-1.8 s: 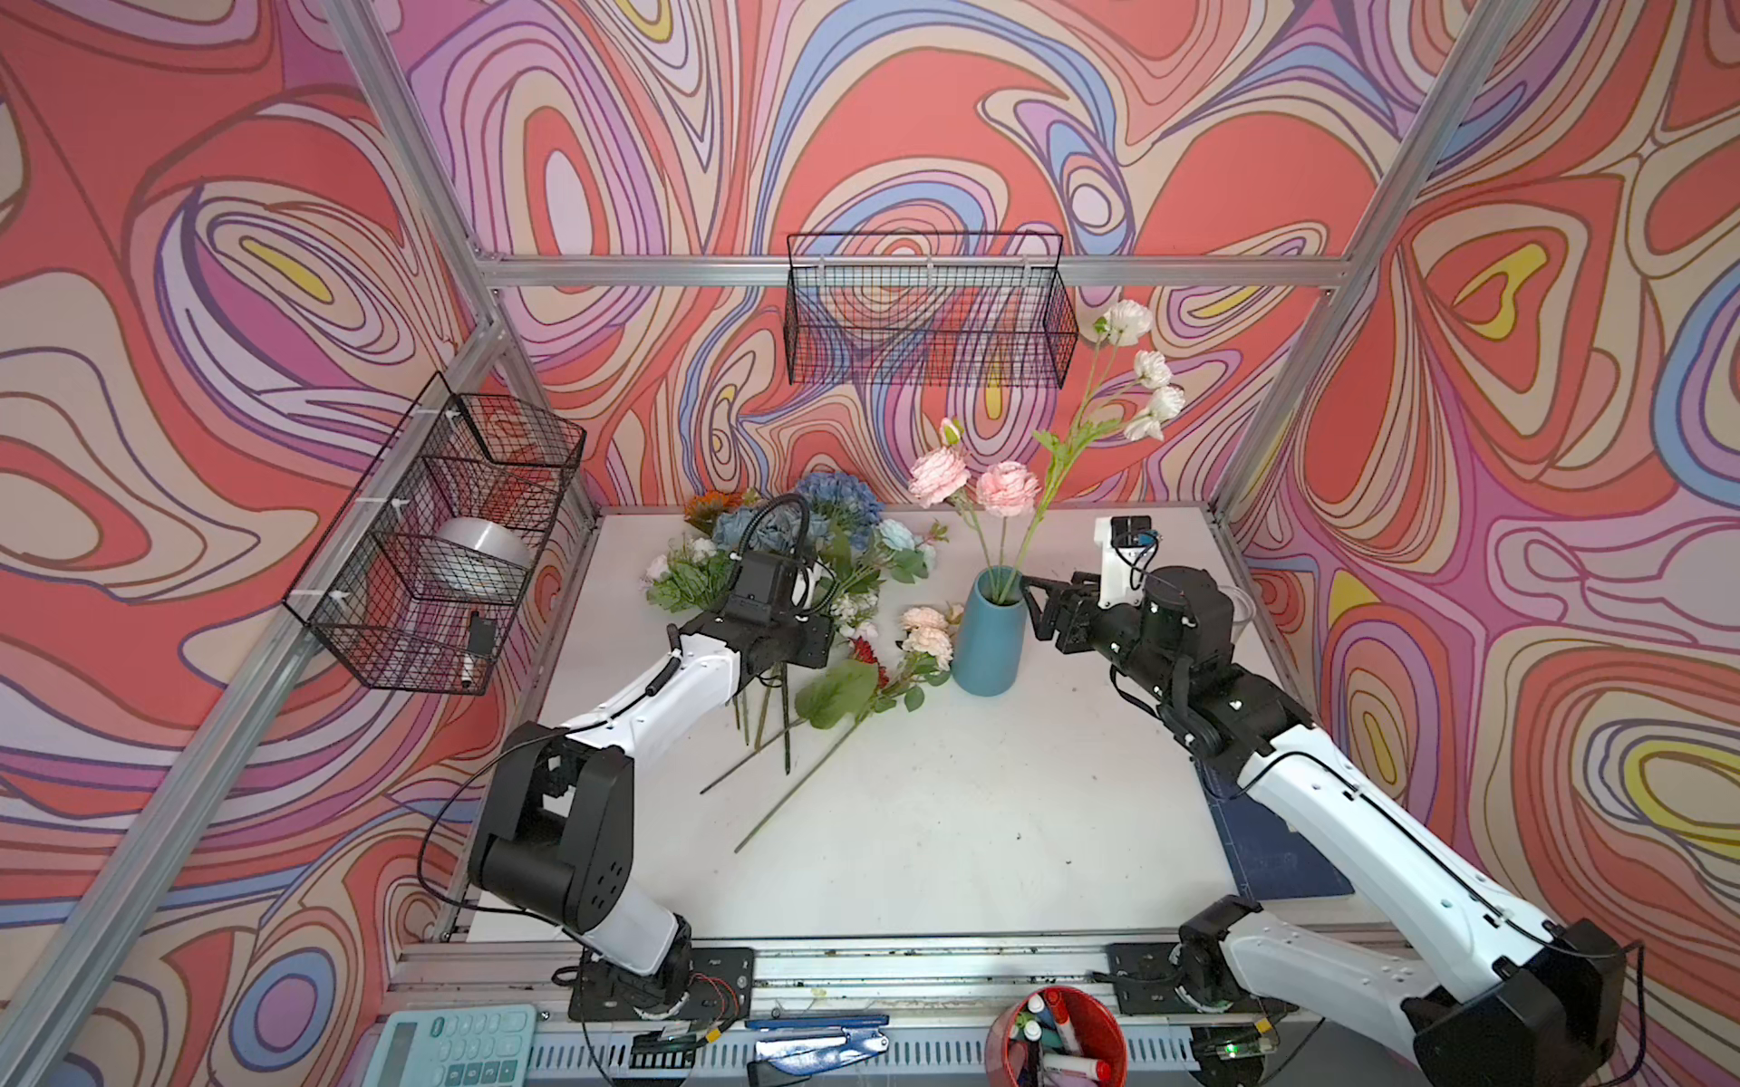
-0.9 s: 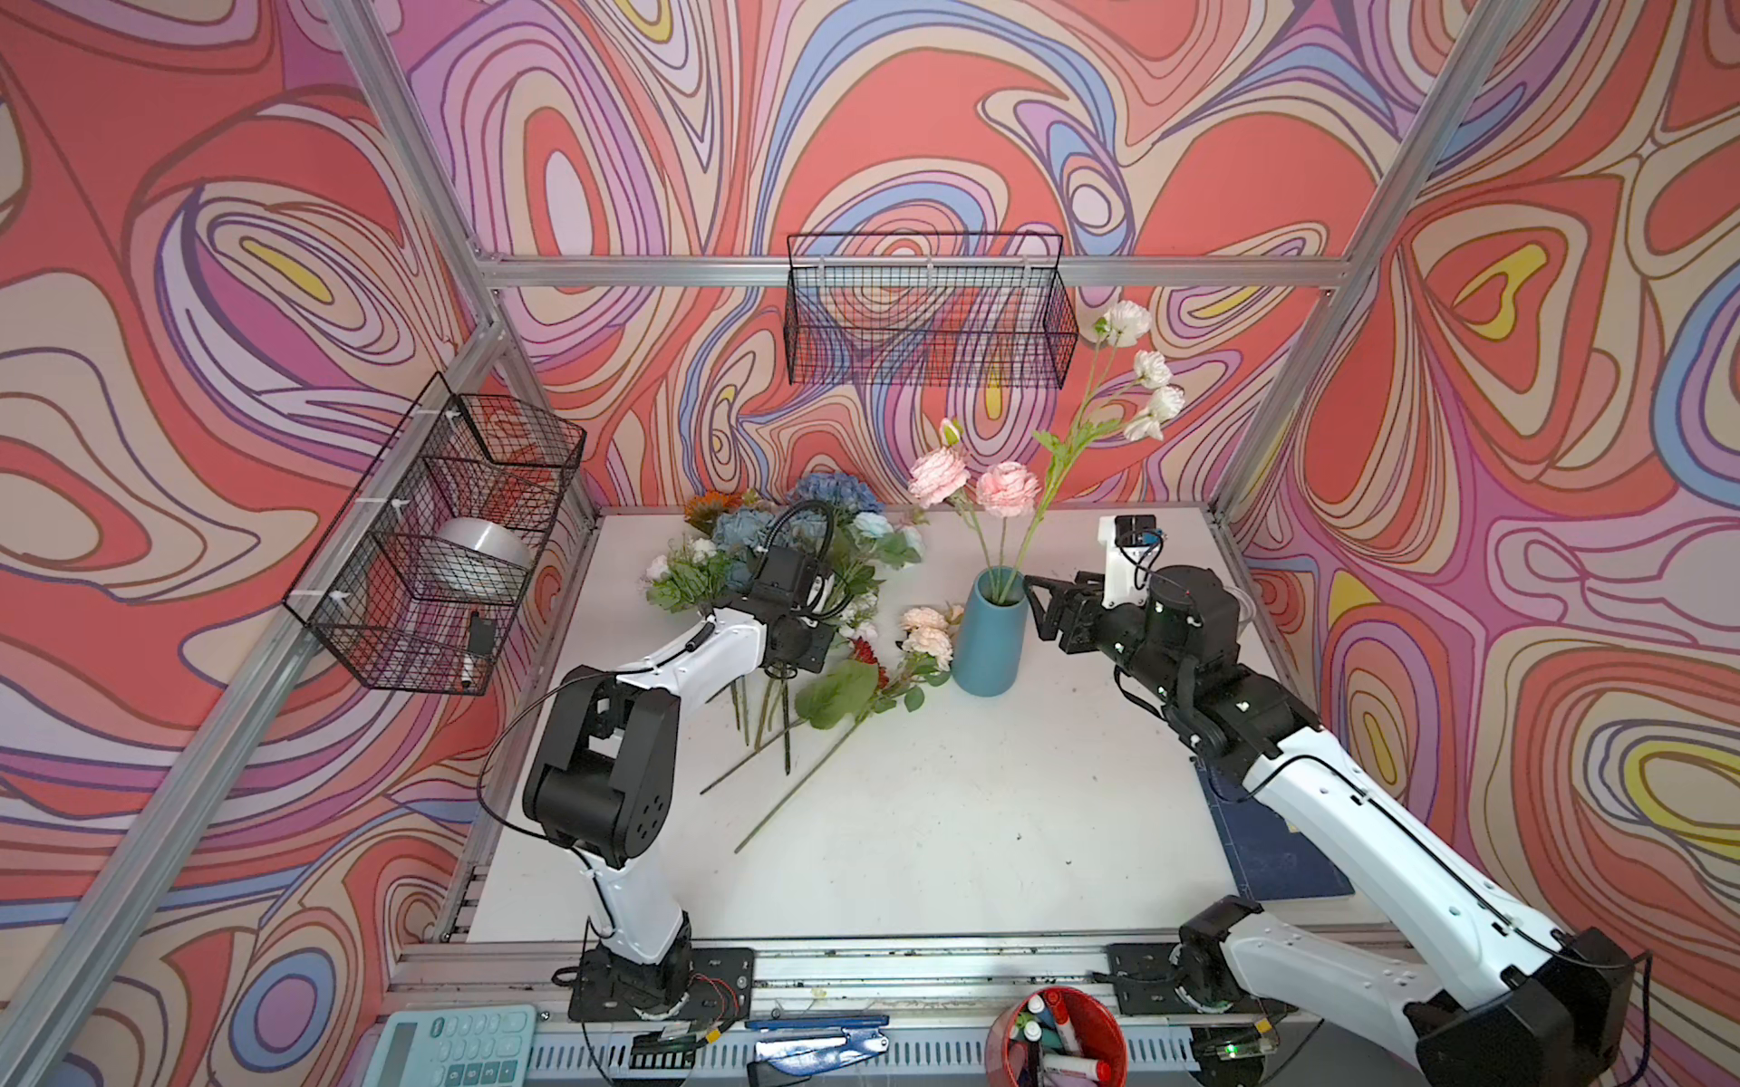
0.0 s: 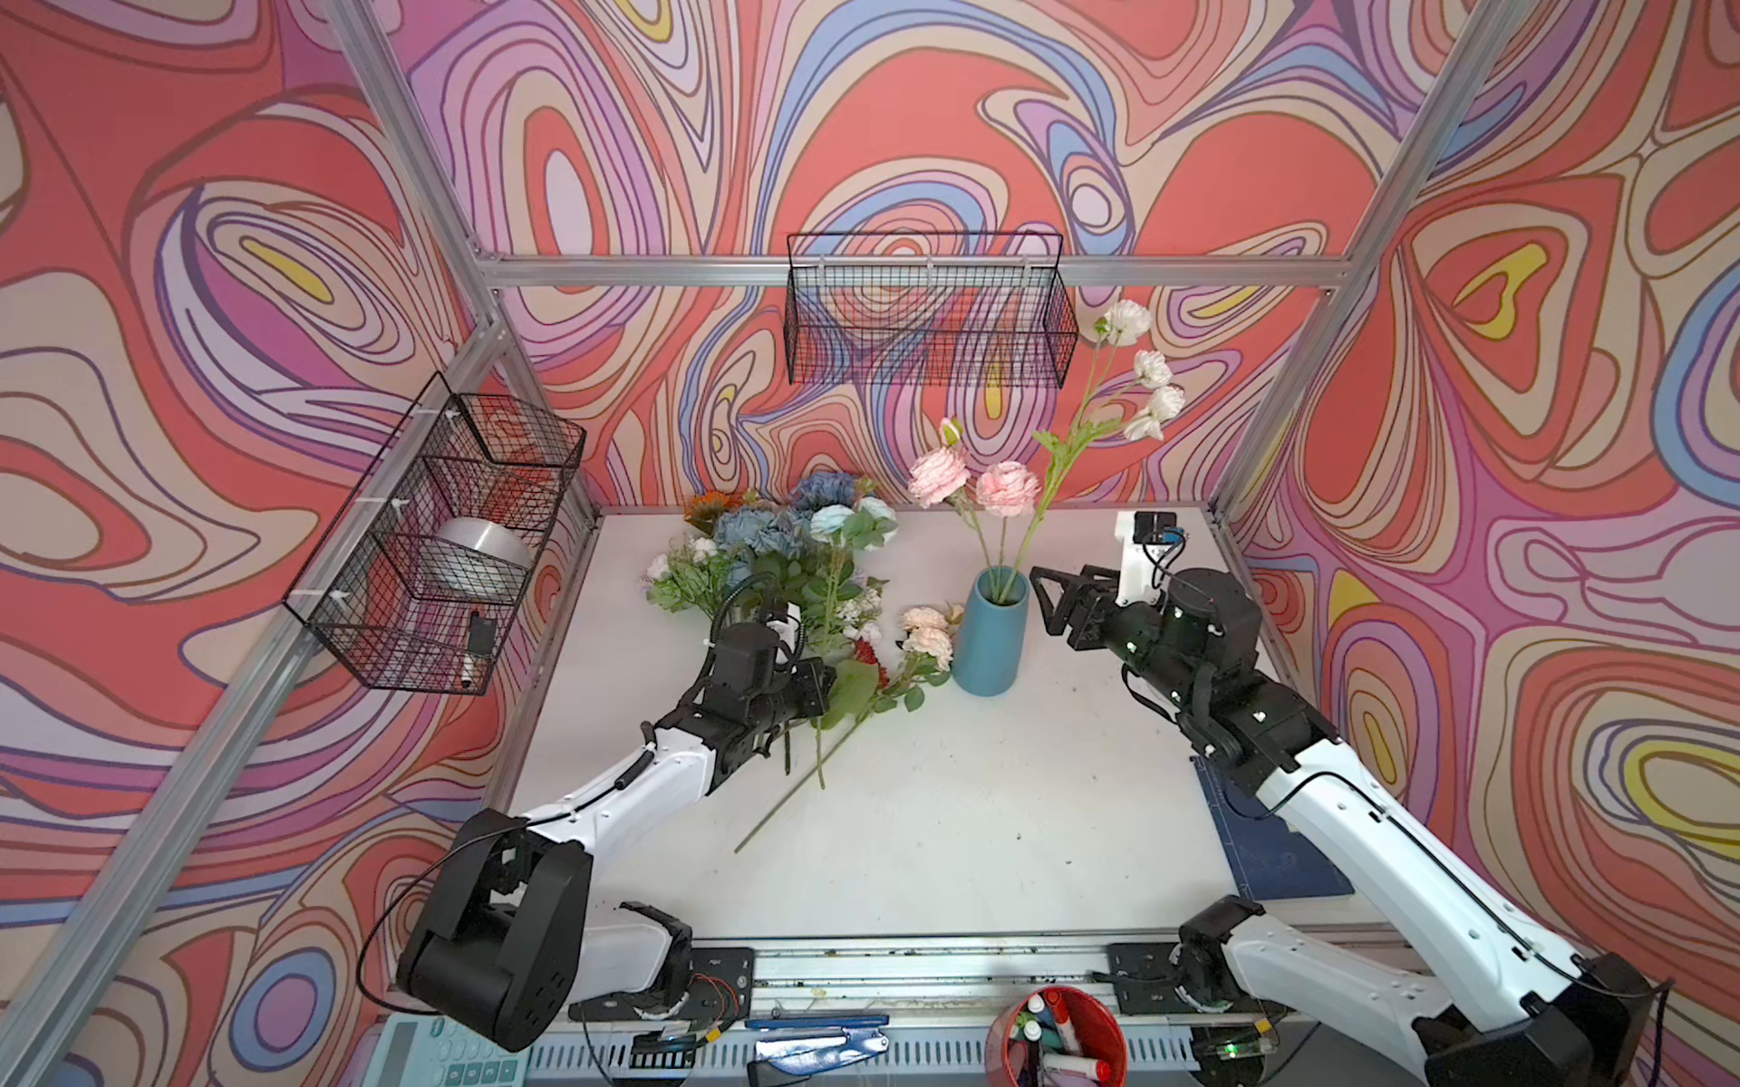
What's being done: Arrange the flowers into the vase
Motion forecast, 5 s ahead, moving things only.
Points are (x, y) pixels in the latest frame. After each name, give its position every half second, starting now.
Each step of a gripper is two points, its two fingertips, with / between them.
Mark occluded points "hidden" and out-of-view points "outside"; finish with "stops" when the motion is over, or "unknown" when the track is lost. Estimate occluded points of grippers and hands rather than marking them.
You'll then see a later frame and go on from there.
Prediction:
light blue peony stem: (837, 565) (734, 497) (761, 452) (902, 437) (954, 435) (956, 441) (957, 443) (964, 450) (1030, 440) (1107, 388) (1112, 381)
robot's left gripper: (831, 674)/(834, 673) (777, 648)/(780, 646) (788, 622)/(791, 622) (884, 627)/(887, 629) (905, 634)/(908, 637) (906, 634)/(909, 636) (913, 638)/(916, 641) (871, 611)/(930, 646) (783, 642)/(842, 634) (827, 655)/(881, 650) (815, 647)/(870, 642)
robot's right gripper: (1034, 571)/(1082, 570) (1023, 566)/(1066, 562) (979, 566)/(1013, 555) (900, 588)/(925, 571) (902, 591)/(923, 575) (901, 595)/(915, 578) (894, 587)/(895, 586) (899, 592)/(900, 590) (996, 575)/(1000, 573) (1045, 500)/(1050, 498) (1035, 465)/(1039, 463)

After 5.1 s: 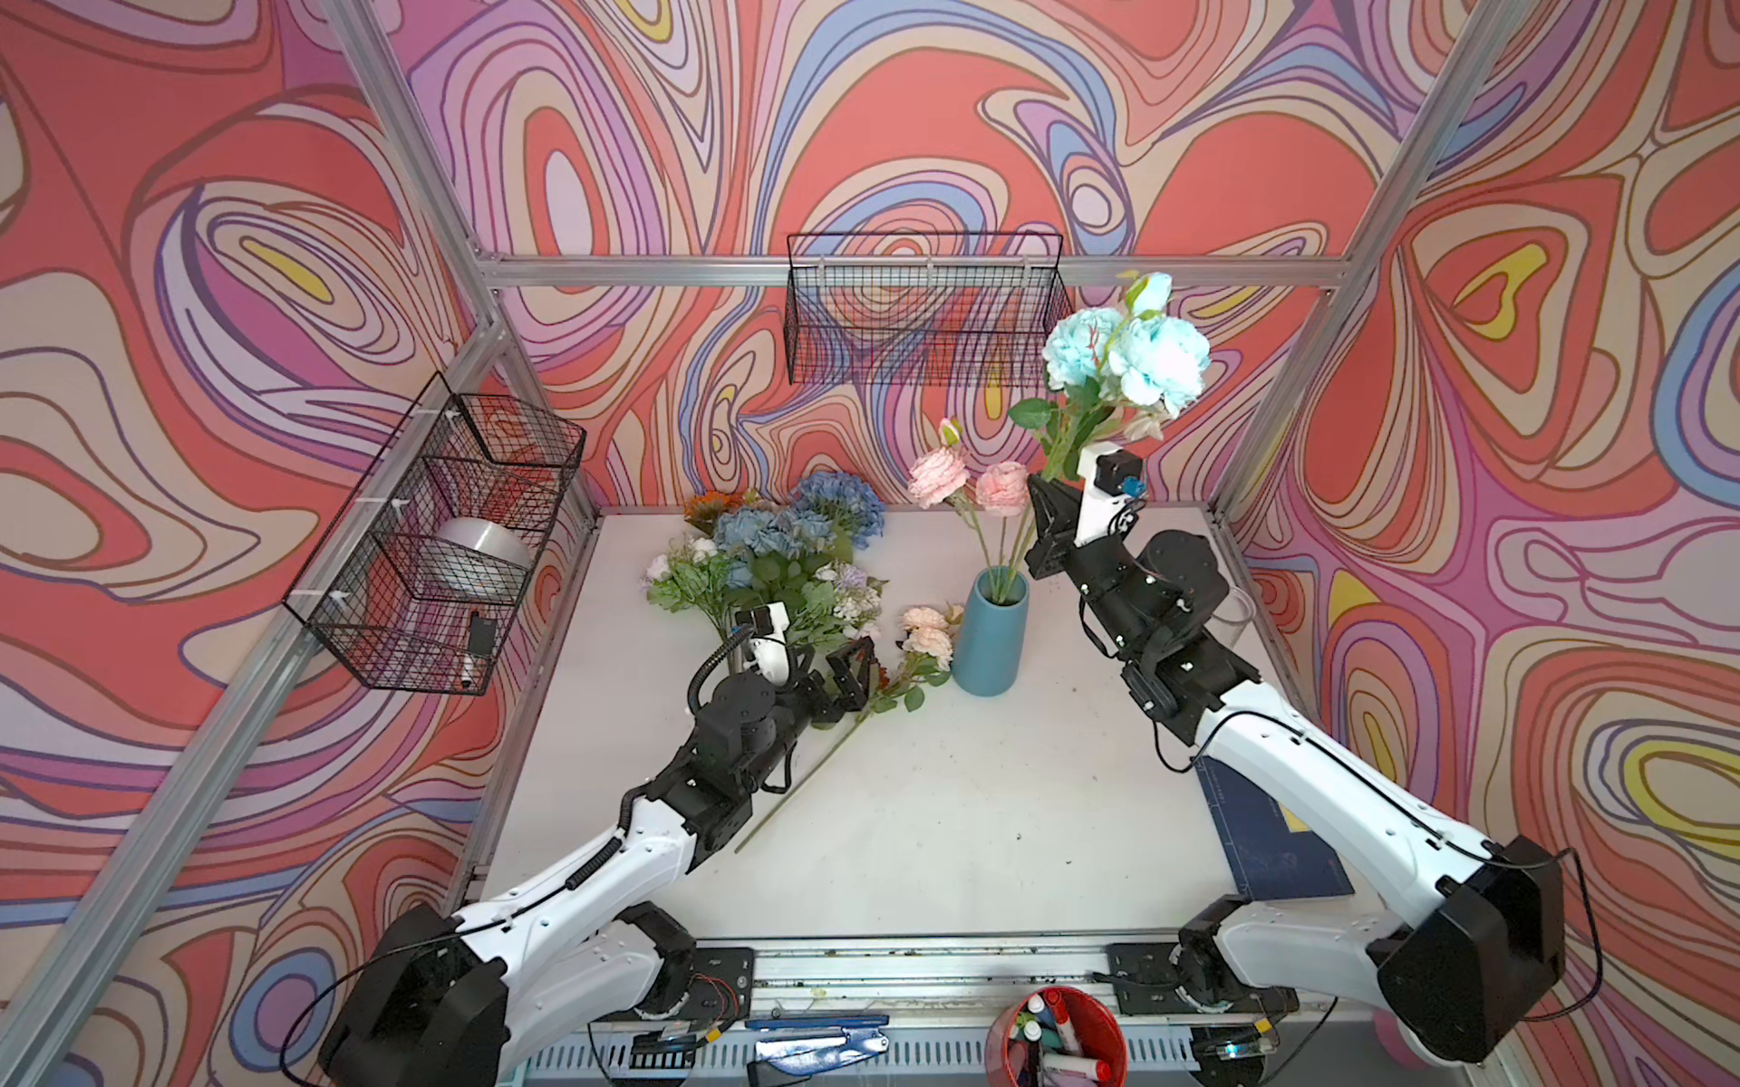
light blue peony stem: (1112, 383) (1106, 454) (1104, 486) (1097, 506) (1085, 489) stops
dusty blue rose bunch: (769, 565) (769, 565) (769, 565) (769, 565) (769, 565) (769, 565) (769, 565) (769, 564) (760, 543) (744, 521) (747, 489)
robot's left gripper: (813, 646)/(870, 641) (794, 645)/(853, 639) (724, 631)/(778, 613) (707, 647)/(752, 621) (751, 686)/(786, 670) (772, 692)/(795, 686) (782, 698)/(797, 694) (791, 695)/(793, 695) (790, 680)/(795, 678) (780, 666)/(785, 664) (778, 637)/(783, 637)
robot's right gripper: (1033, 477)/(1037, 476) (1030, 540)/(1033, 539) (1015, 562)/(1031, 560) (1027, 585)/(1065, 577) (1001, 607)/(1030, 597) (972, 589)/(998, 582) (971, 591)/(997, 583) (974, 590)/(1002, 582) (977, 589)/(1005, 582) (975, 588)/(1003, 579) (908, 604)/(936, 584)

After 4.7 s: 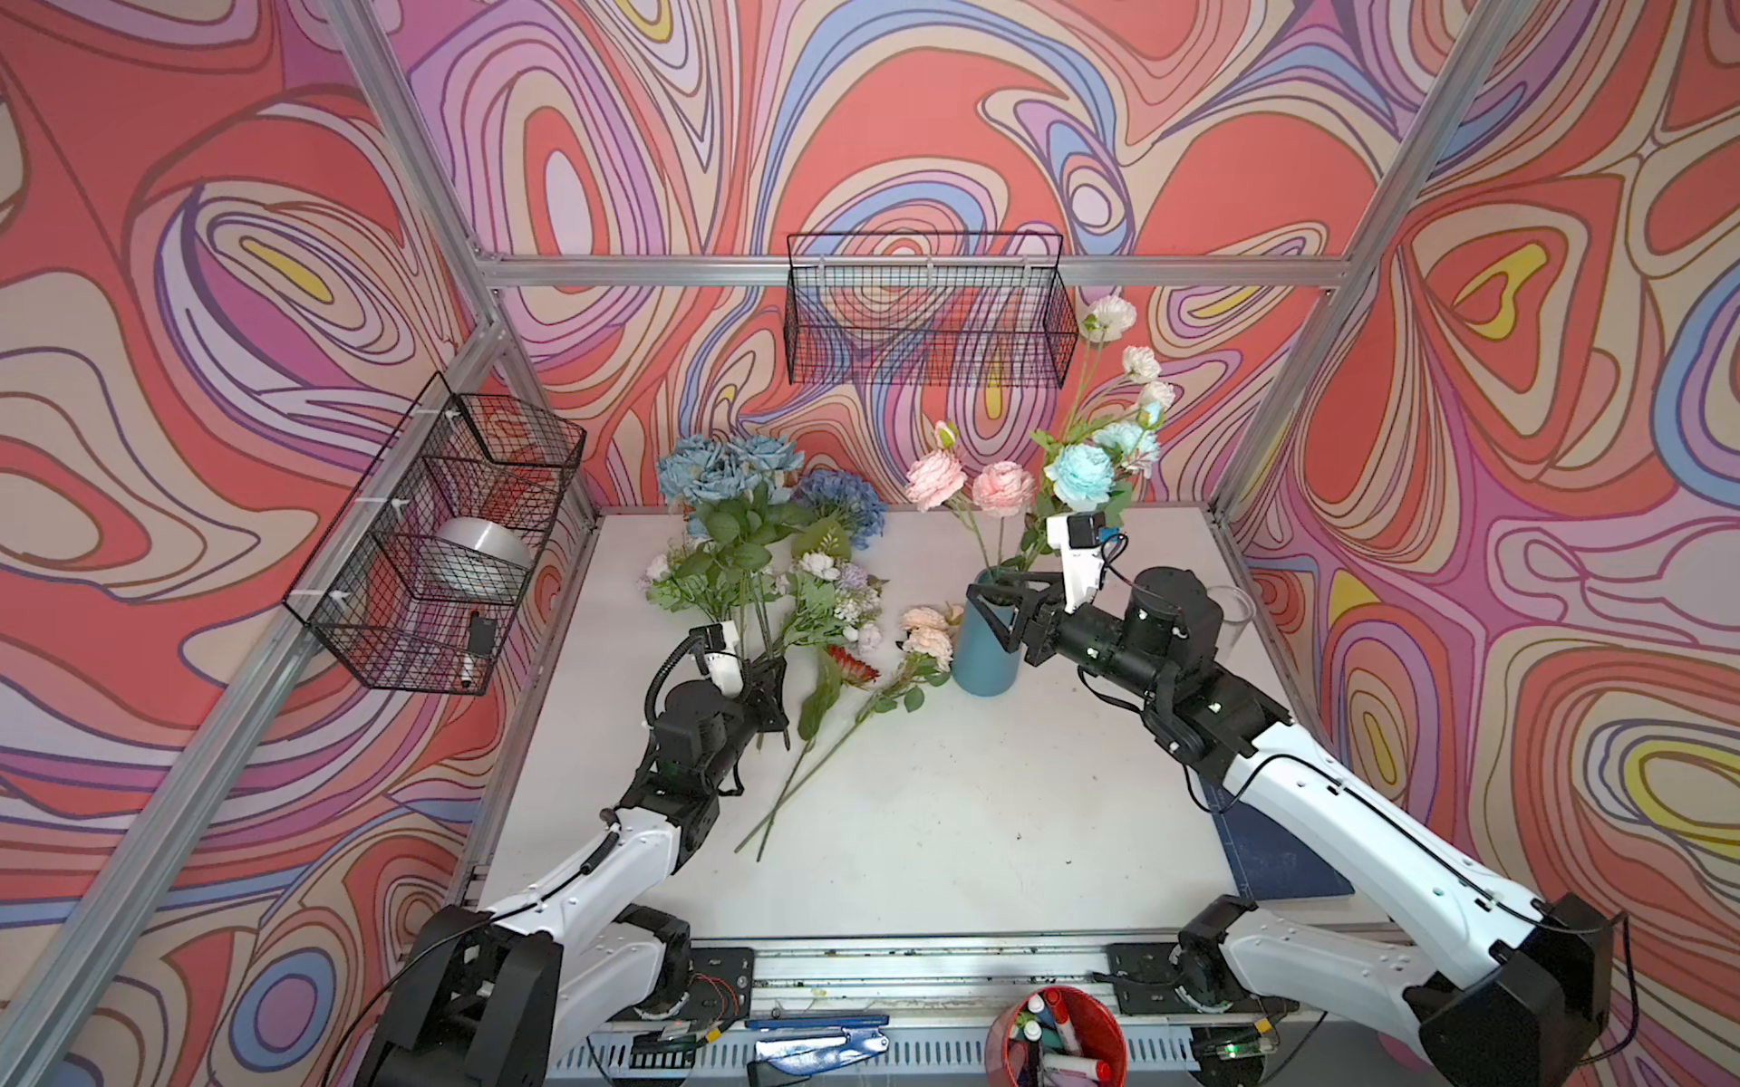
light blue peony stem: (1085, 486) (1085, 486) (1085, 486) (1085, 486) (1085, 486) (1085, 486) (1085, 486) (1085, 486) (1087, 500) (1109, 533) (1109, 533)
dusty blue rose bunch: (737, 511) (754, 475) (771, 439) (797, 435) (828, 437) (889, 418) (979, 364) (979, 397) (965, 454) (964, 483) (962, 514)
pink rose stem: (971, 495) (971, 495) (971, 495) (971, 495) (971, 495) (971, 495) (971, 495) (971, 495) (992, 508) (1015, 504) (1019, 503)
tall white blossom stem: (1104, 399) (1104, 399) (1104, 399) (1104, 399) (1104, 399) (1104, 399) (1104, 399) (1104, 399) (1106, 402) (1183, 452) (1185, 455)
robot's left gripper: (777, 661)/(782, 660) (784, 620)/(790, 621) (817, 623)/(821, 626) (837, 634)/(842, 637) (822, 621)/(865, 651) (795, 632)/(851, 641) (815, 655)/(863, 654) (809, 656)/(858, 655) (708, 649)/(757, 629) (710, 674)/(755, 645) (713, 667)/(763, 639)
robot's right gripper: (969, 589)/(996, 577) (849, 609)/(875, 585) (796, 614)/(817, 592) (802, 593)/(806, 589) (813, 598)/(816, 596) (919, 566)/(923, 563) (981, 485)/(986, 483) (971, 506)/(976, 504) (964, 559)/(967, 558) (956, 575)/(987, 563) (962, 596)/(1010, 575)

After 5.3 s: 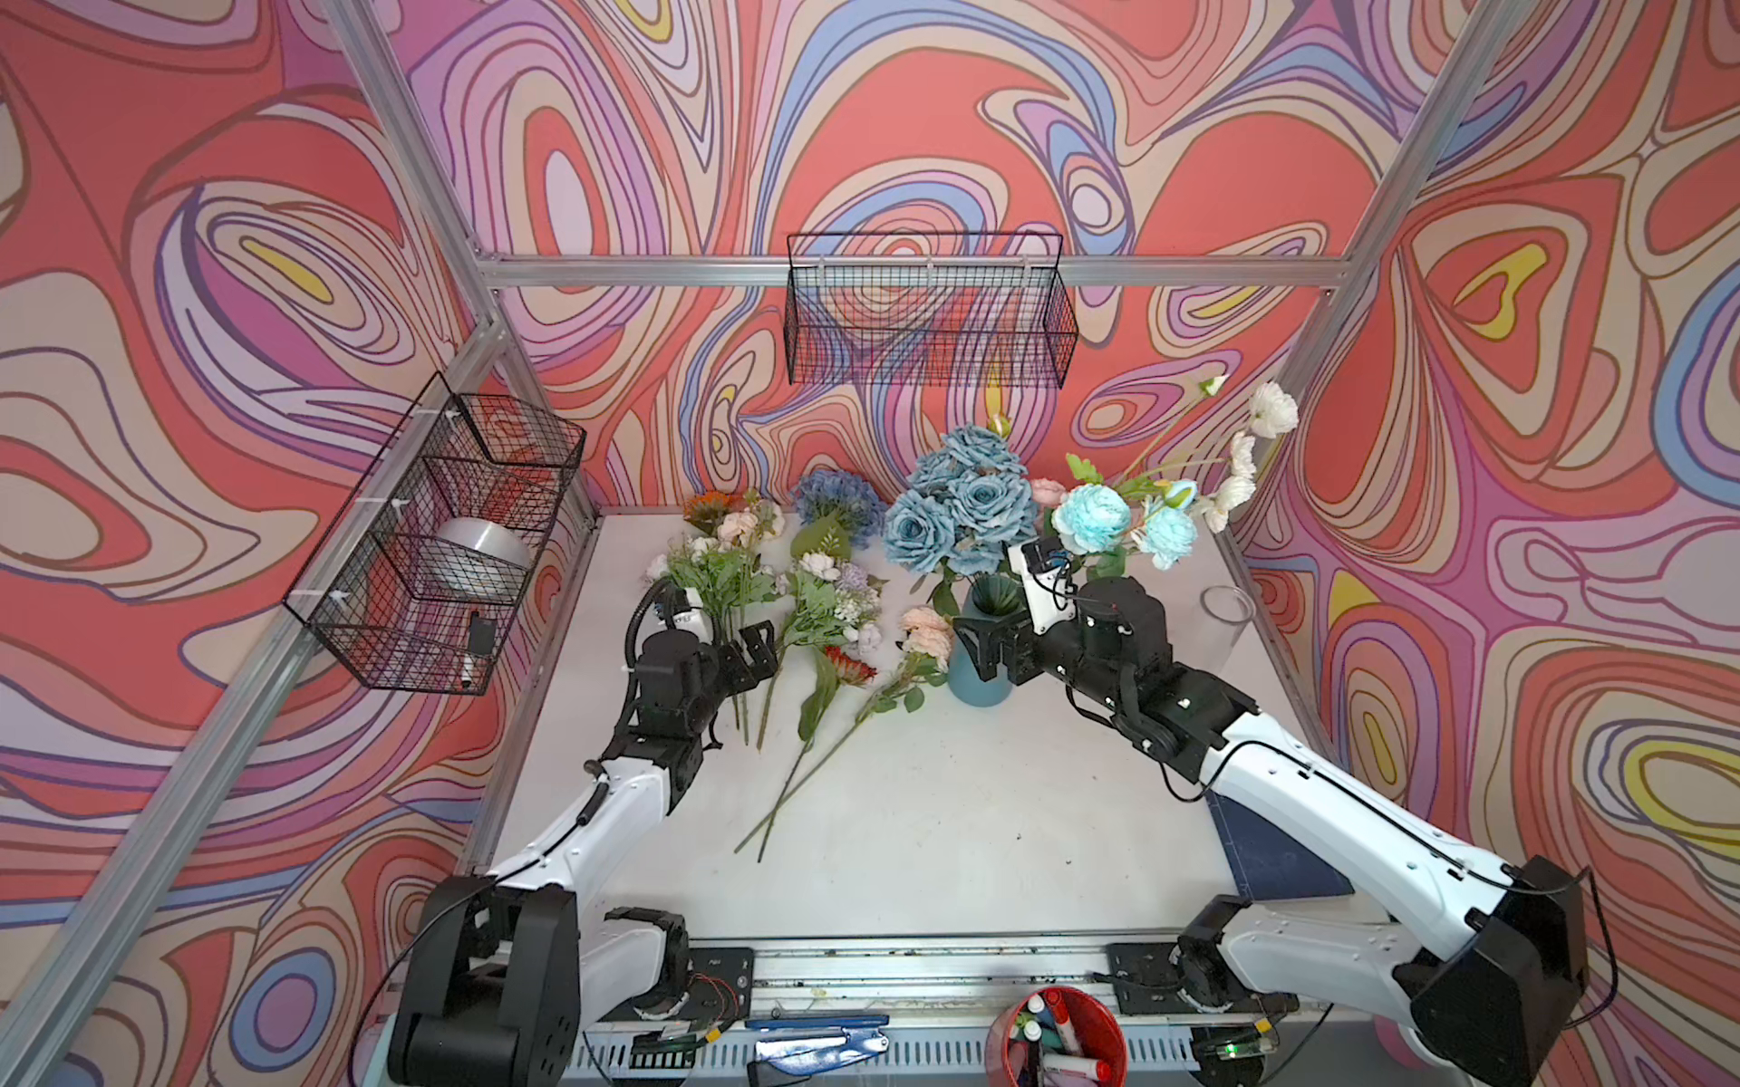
white, pink and lilac bouquet: (826, 603) (826, 603) (826, 606) (840, 617) (841, 617) (843, 617) (829, 597) (800, 560) (767, 490) (779, 452) (840, 454)
robot's left gripper: (716, 644)/(770, 626) (749, 632)/(794, 620) (768, 664)/(807, 646) (788, 693)/(825, 680) (773, 703)/(797, 701) (778, 710)/(793, 709) (795, 707)/(798, 707) (796, 665)/(800, 665) (790, 628)/(793, 628) (819, 604)/(822, 606) (859, 627)/(861, 630)
robot's right gripper: (956, 622)/(1017, 594) (950, 656)/(1005, 635) (948, 651)/(1002, 630) (941, 652)/(995, 631) (937, 645)/(991, 624) (937, 644)/(991, 623) (943, 636)/(999, 615) (948, 605)/(1006, 585) (917, 625)/(961, 587) (859, 581)/(892, 548) (832, 584)/(853, 558)

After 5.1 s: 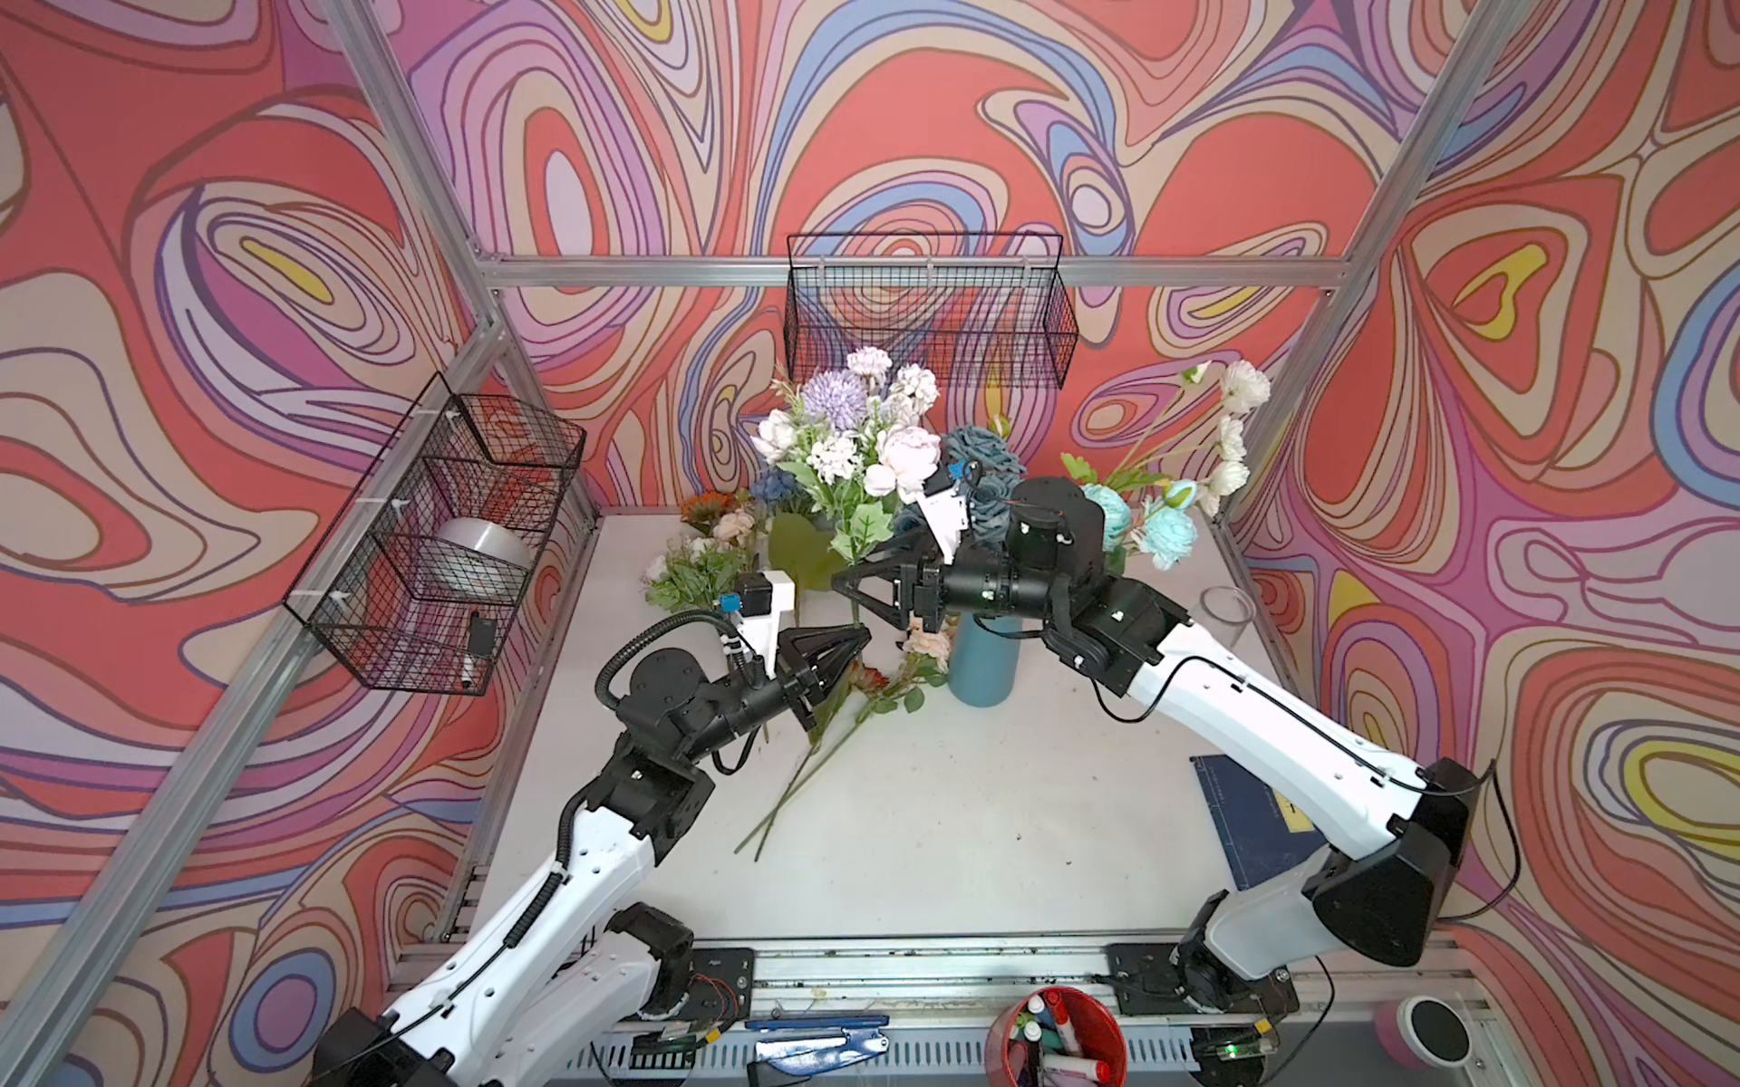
white, pink and lilac bouquet: (851, 454) (856, 465) (990, 484) (1024, 519) (1042, 525) (1049, 532) (1047, 554) (1044, 573) stops
robot's left gripper: (866, 631)/(868, 633) (862, 626)/(885, 651) (862, 613)/(907, 641) (924, 578)/(964, 604) (935, 553)/(975, 576) (930, 547)/(973, 566) stops
robot's right gripper: (833, 580)/(851, 558) (847, 574)/(849, 571) (961, 576)/(964, 573) (1005, 577)/(1008, 575) (1004, 543)/(1008, 541) (1003, 548)/(1007, 546) (1000, 579)/(1003, 577) (986, 610)/(1028, 589) (1000, 601)/(1030, 583) (1007, 607)/(1013, 604) (996, 625)/(1024, 611)

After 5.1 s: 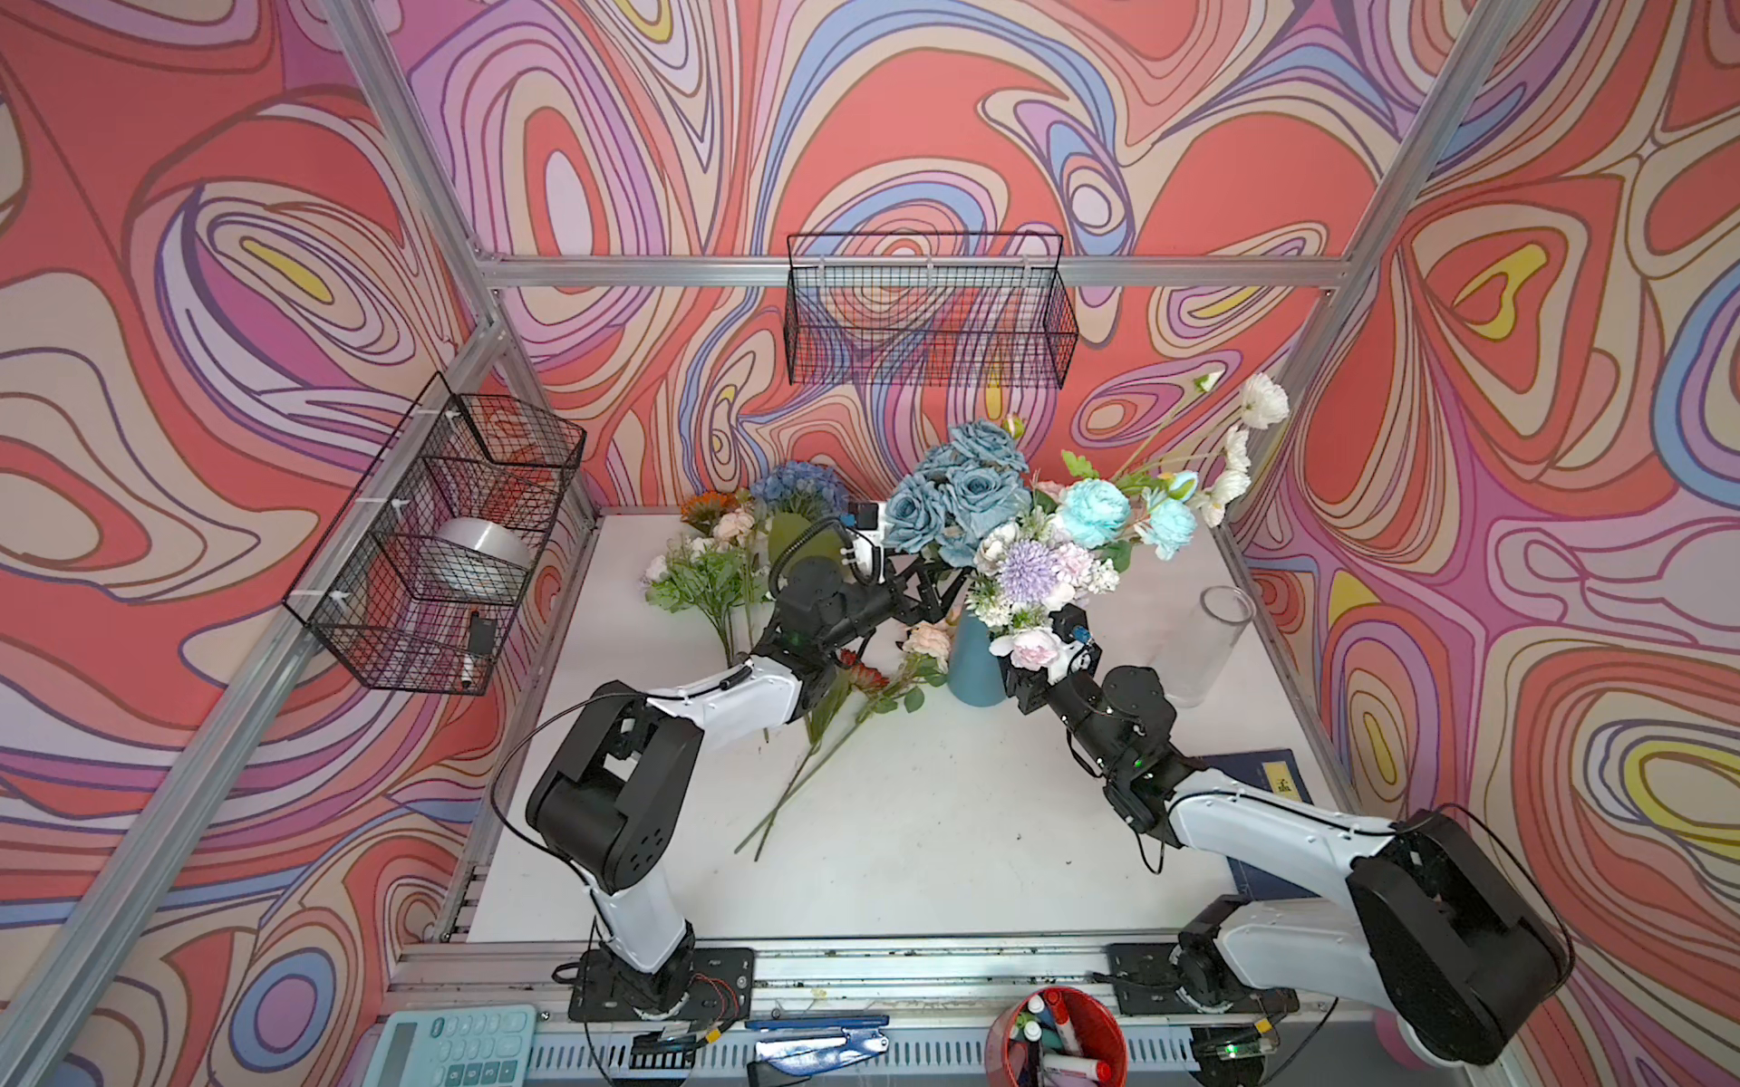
light blue peony stem: (1109, 527) (1108, 524) (1107, 520) (1106, 519) (1106, 519) (1106, 519) (1106, 519) (1114, 513) (1143, 493) (1185, 463) (1210, 446)
dusty blue rose bunch: (957, 503) (955, 505) (953, 507) (952, 508) (952, 508) (952, 508) (952, 508) (961, 500) (996, 480) (1048, 450) (1079, 432)
white, pink and lilac bouquet: (1039, 584) (1037, 583) (1036, 582) (1037, 582) (1039, 582) (1041, 587) (1041, 587) (1045, 577) (1068, 549) (1102, 508) (1123, 484)
teal vase: (984, 647) (984, 647) (984, 647) (984, 647) (984, 647) (984, 647) (984, 647) (984, 645) (1009, 628) (1051, 603) (1077, 587)
pink rose stem: (1019, 503) (1019, 503) (1019, 503) (1019, 503) (1019, 503) (1019, 503) (1019, 503) (1027, 497) (1061, 477) (1111, 447) (1142, 429)
tall white blossom stem: (1191, 459) (1187, 456) (1184, 452) (1183, 451) (1183, 451) (1183, 451) (1183, 451) (1185, 445) (1218, 431) (1272, 411) (1305, 399)
robot's left gripper: (932, 551)/(973, 565) (925, 609)/(960, 616) (892, 633)/(934, 638) (797, 629)/(849, 624) (776, 694)/(809, 690) (760, 735)/(806, 721) (757, 727)/(808, 711) (758, 726)/(808, 711) (761, 723)/(810, 709) stops
robot's right gripper: (991, 633)/(1031, 614) (982, 661)/(1042, 636) (967, 637)/(1028, 612) (967, 624)/(1029, 602) (977, 646)/(1036, 624) (971, 654)/(1029, 629) (962, 629)/(1021, 606) (963, 618)/(1015, 599) (971, 613)/(1022, 597) (1050, 577)/(1105, 573) (1062, 530)/(1117, 530)

